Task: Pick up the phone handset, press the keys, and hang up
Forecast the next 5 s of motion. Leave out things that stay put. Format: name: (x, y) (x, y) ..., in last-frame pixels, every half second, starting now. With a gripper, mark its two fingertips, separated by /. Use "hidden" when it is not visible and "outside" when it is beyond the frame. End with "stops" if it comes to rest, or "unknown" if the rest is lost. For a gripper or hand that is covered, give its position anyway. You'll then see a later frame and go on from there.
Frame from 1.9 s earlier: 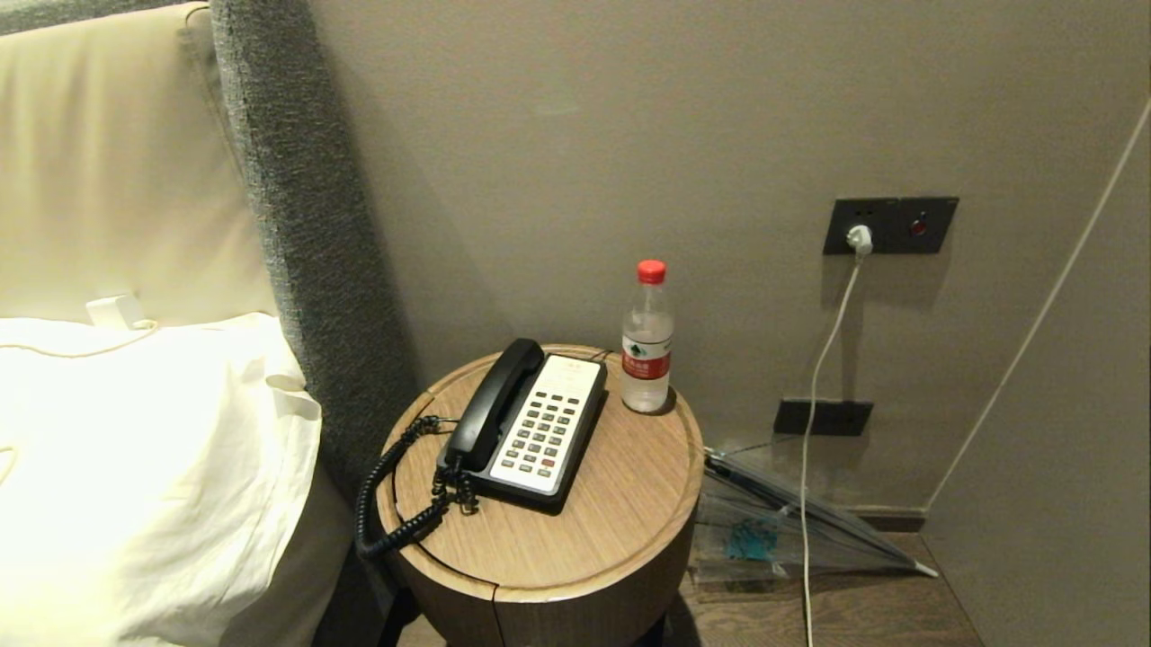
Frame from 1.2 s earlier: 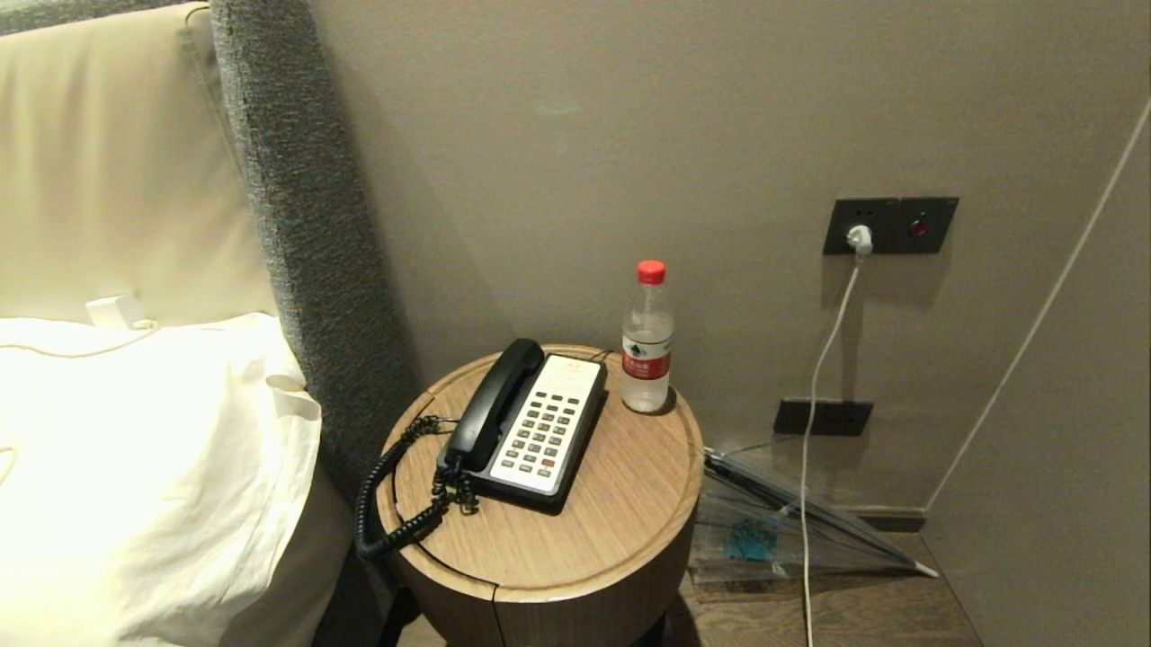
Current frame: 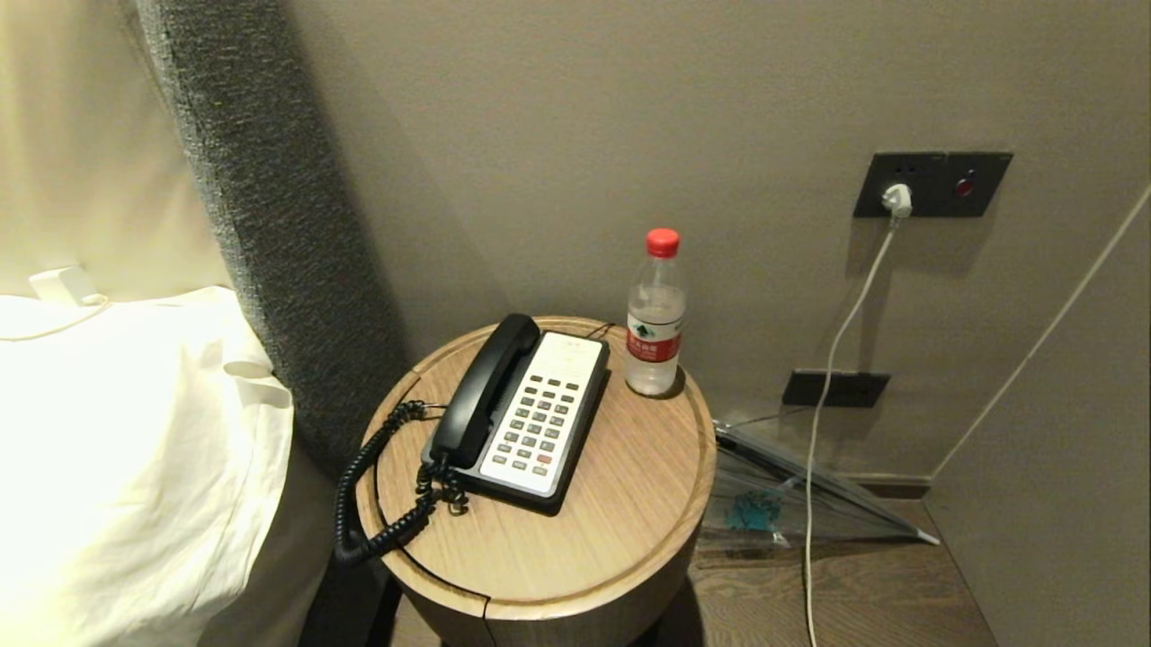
black phone handset: (482, 390) (471, 381) (459, 375) (450, 372) stops
phone base with white keypad: (523, 419) (514, 412) (505, 407) stops
robot's left gripper: outside outside outside outside outside outside outside (93, 446)/(96, 448) (298, 396)/(315, 404) (308, 380)/(382, 404) (352, 354)/(449, 389)

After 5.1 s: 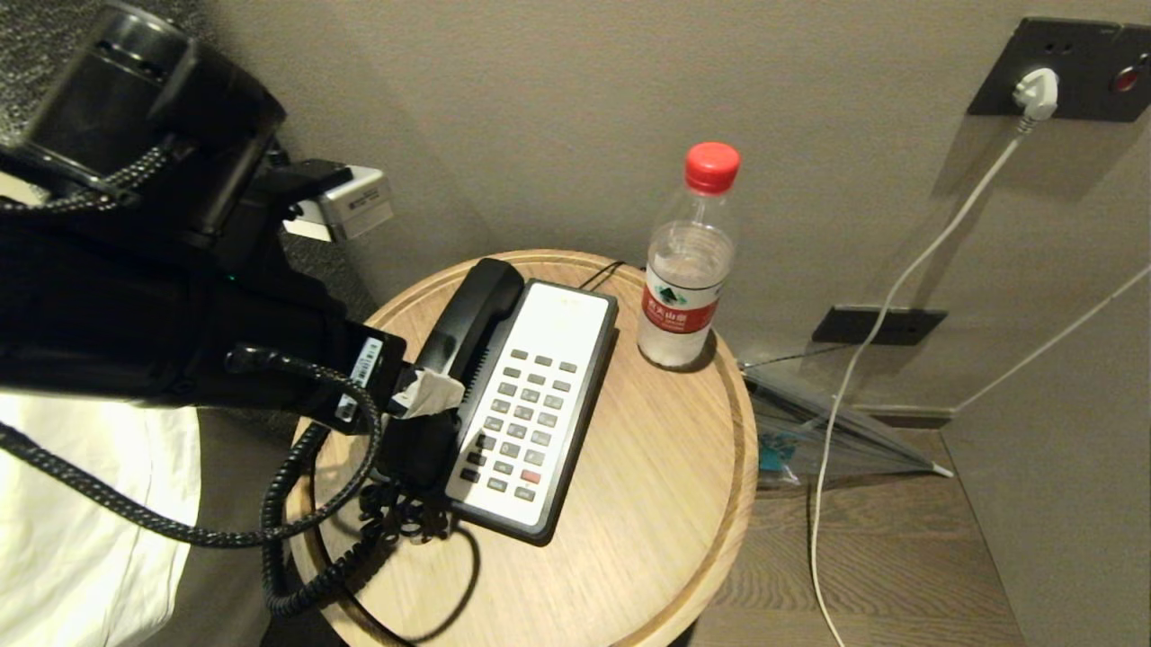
black phone handset: (450, 372) (450, 372) (450, 372) (450, 372) (445, 370) (426, 365) (394, 358) (306, 339) (40, 363) hidden hidden
robot's left gripper: (358, 353)/(457, 390) (376, 370)/(478, 412) (391, 367)/(492, 408) (401, 344)/(503, 381) (426, 356)/(476, 375) (426, 354)/(465, 368) (383, 342)/(426, 356) (296, 316)/(346, 324) (11, 368)/(37, 342) outside outside

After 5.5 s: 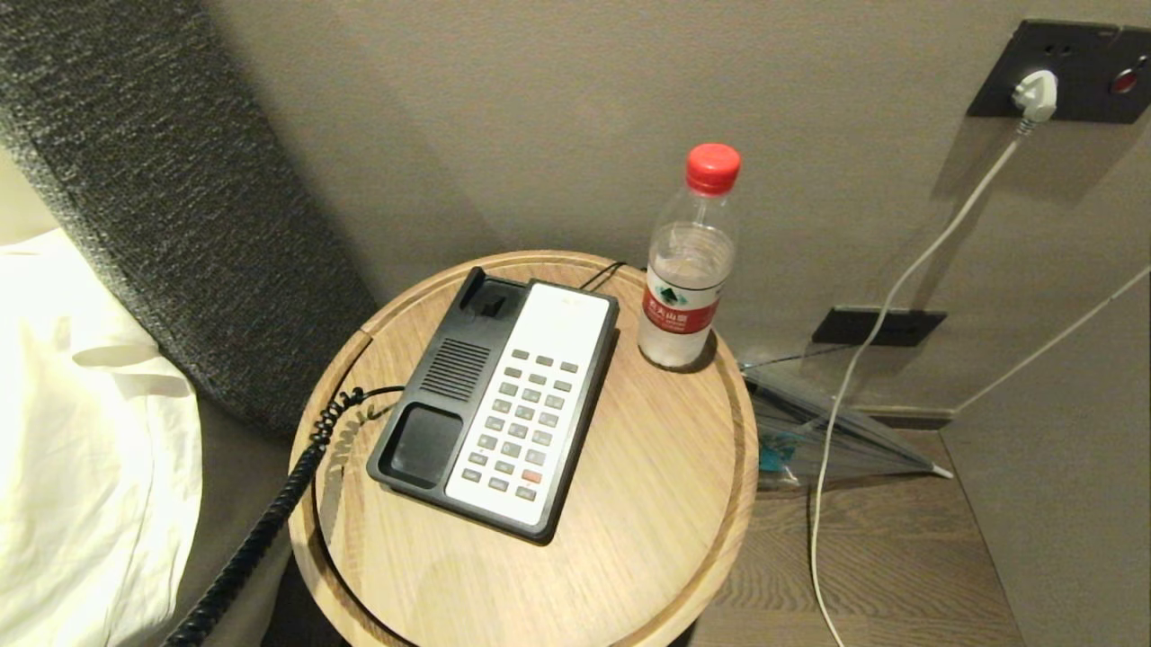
black phone handset: hidden hidden hidden (5, 288) (25, 294) (23, 299) (22, 304) (23, 309) (24, 315) (28, 336) (30, 356)
robot's right gripper: outside outside outside outside (951, 335)/(951, 335) (799, 269)/(801, 270) (670, 320)/(673, 320) (609, 413)/(612, 413) (583, 446)/(585, 445) (587, 414)/(590, 413) (569, 390)/(572, 389)

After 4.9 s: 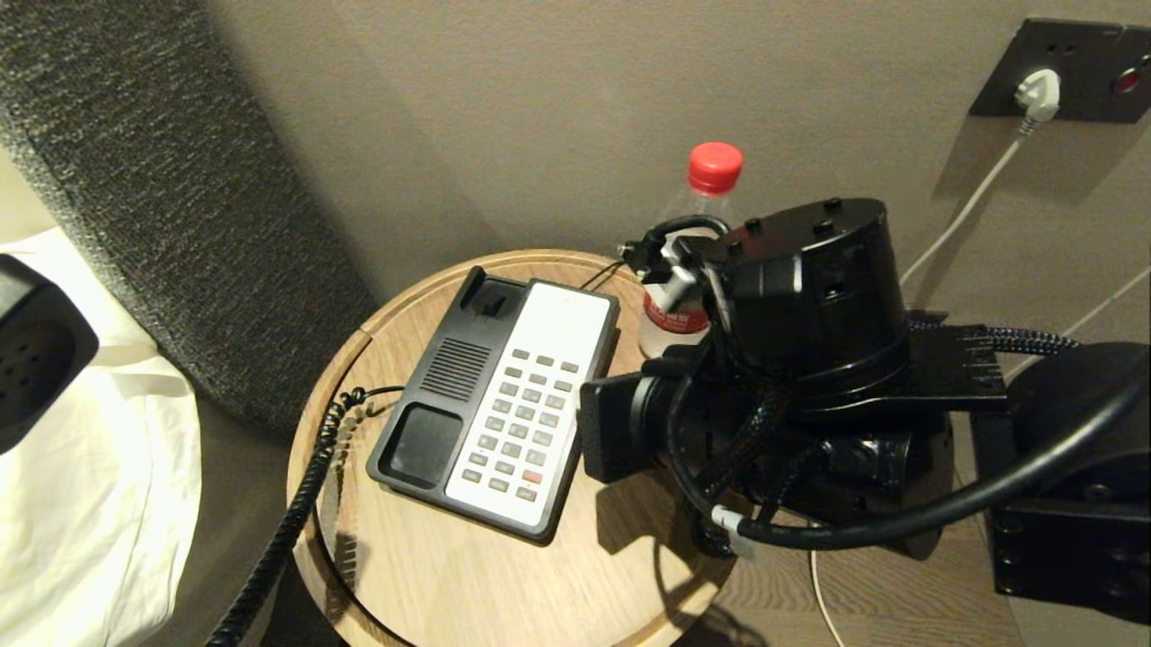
black phone handset: (31, 350) (28, 371) (24, 380) (22, 383) (22, 391) (25, 412) (28, 420) (29, 421) (25, 422) (24, 424) (26, 433)
robot's right gripper: (579, 393)/(581, 393) (545, 391)/(547, 390) (556, 382)/(559, 382) (558, 377)/(561, 377) (527, 379)/(530, 378) (519, 387)/(521, 386) (535, 382)/(537, 382) (547, 398)/(549, 397) (528, 389)/(530, 389) (520, 403)/(523, 403) (533, 396)/(535, 395)

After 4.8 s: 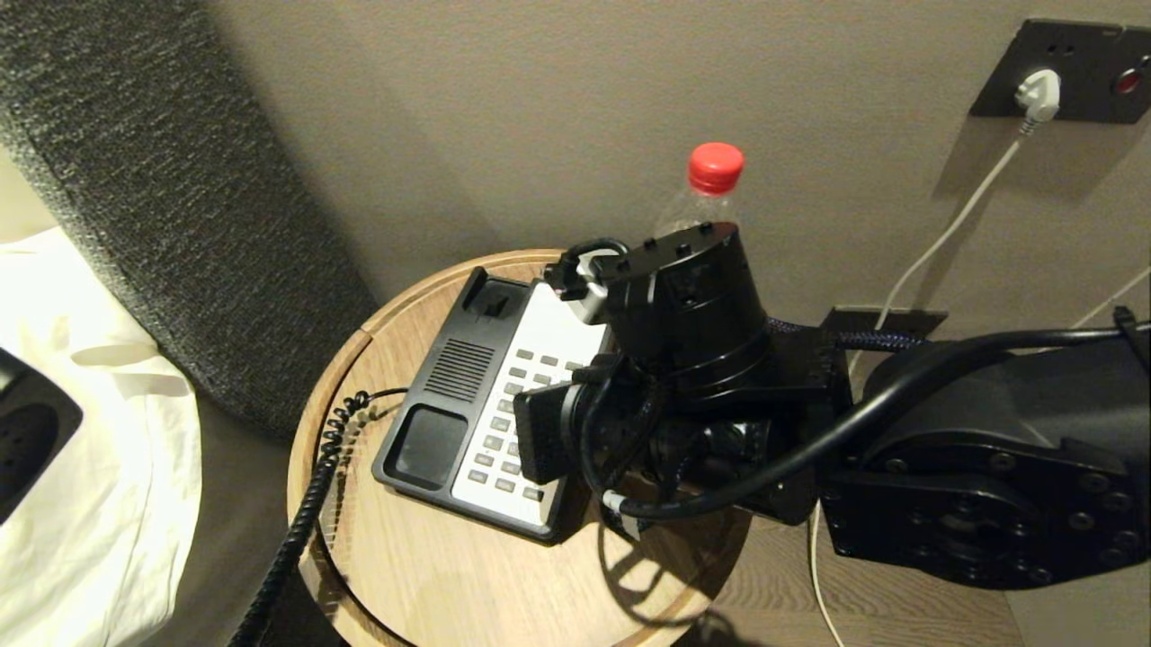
black phone handset: (25, 428) (27, 441) (25, 446) (23, 461) (21, 470) (18, 473) (18, 474) (18, 477) (18, 480) (18, 483) (20, 492)
robot's right gripper: (524, 403)/(527, 402) (540, 402)/(543, 402) (548, 424)/(550, 423) (549, 431)/(552, 430) (545, 413)/(548, 413) (514, 415)/(517, 414) (519, 429)/(522, 428) (533, 424)/(535, 423) (544, 425)/(546, 425) (533, 430)/(535, 429) (530, 446)/(532, 445)

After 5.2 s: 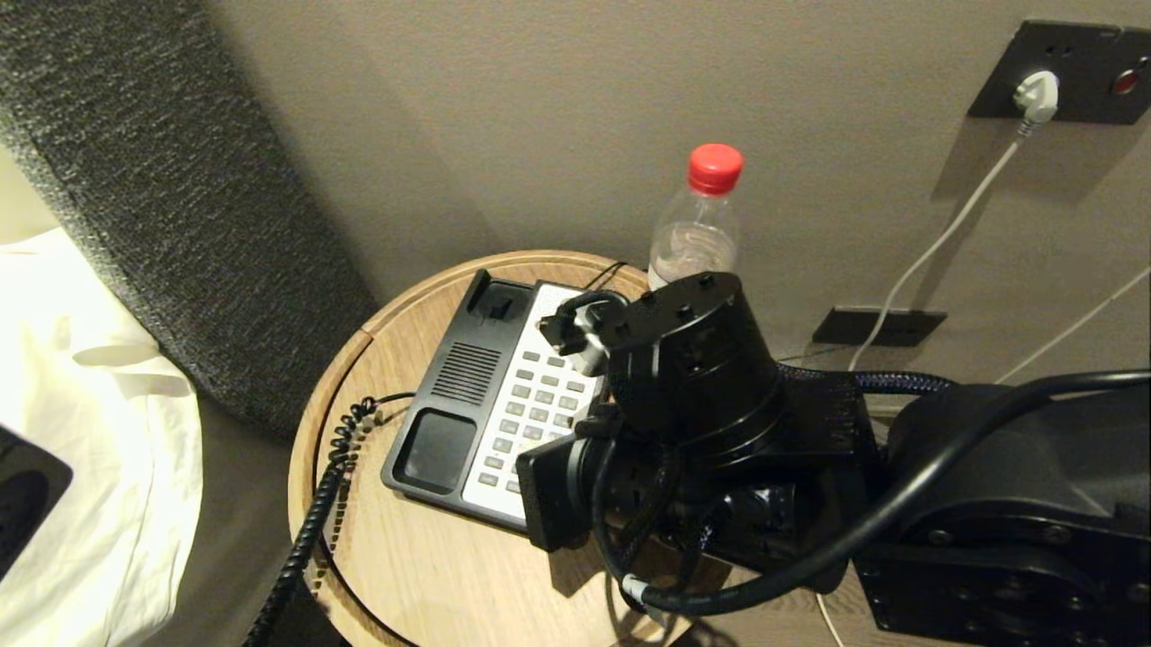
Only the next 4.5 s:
black phone handset: (22, 496) (22, 503) (22, 509) (21, 512) (20, 509) (20, 509) (20, 509) (21, 509) (34, 516) (118, 518)
robot's right gripper: (530, 454)/(532, 453) (531, 458)/(534, 457) (529, 458)/(532, 457) (549, 491)/(551, 489) (553, 492)/(555, 490) (553, 493)/(555, 492) (557, 493)/(559, 492) (561, 478)/(564, 476) (579, 459)/(581, 457) (648, 415)/(650, 414)

